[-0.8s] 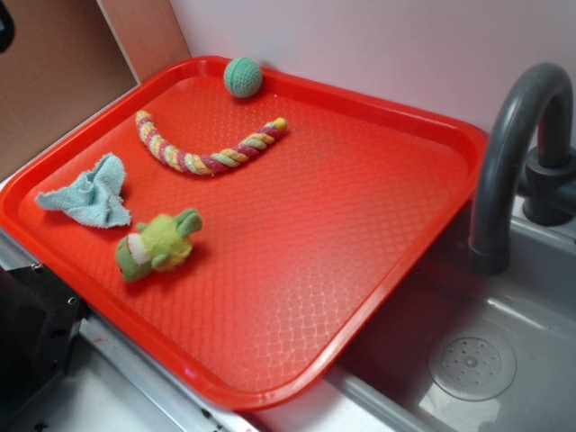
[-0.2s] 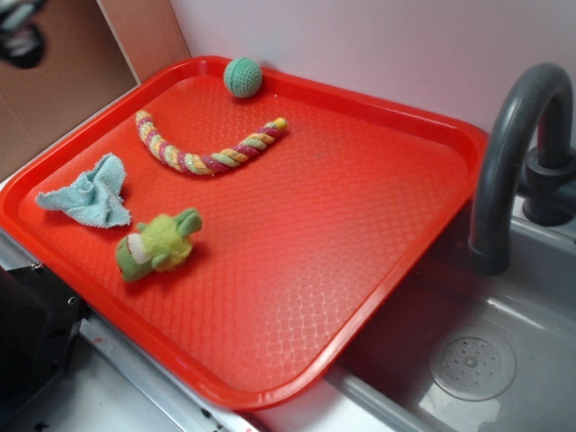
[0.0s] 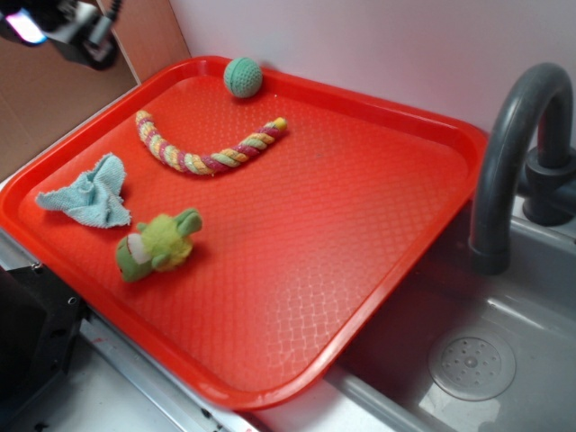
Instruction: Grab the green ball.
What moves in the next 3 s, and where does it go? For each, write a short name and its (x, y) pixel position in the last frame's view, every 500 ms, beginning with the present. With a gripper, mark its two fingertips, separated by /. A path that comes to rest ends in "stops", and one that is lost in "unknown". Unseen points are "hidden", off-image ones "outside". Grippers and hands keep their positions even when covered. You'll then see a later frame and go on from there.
green crocheted ball: (243, 77) (243, 77) (243, 77) (241, 76) (233, 70) (222, 63) (215, 58)
robot's right gripper: (48, 40)/(101, 61) (143, 70)/(190, 88) (198, 88)/(241, 103) (240, 80)/(278, 89) (244, 83)/(276, 92) (245, 87)/(266, 92) (202, 55)/(225, 55)

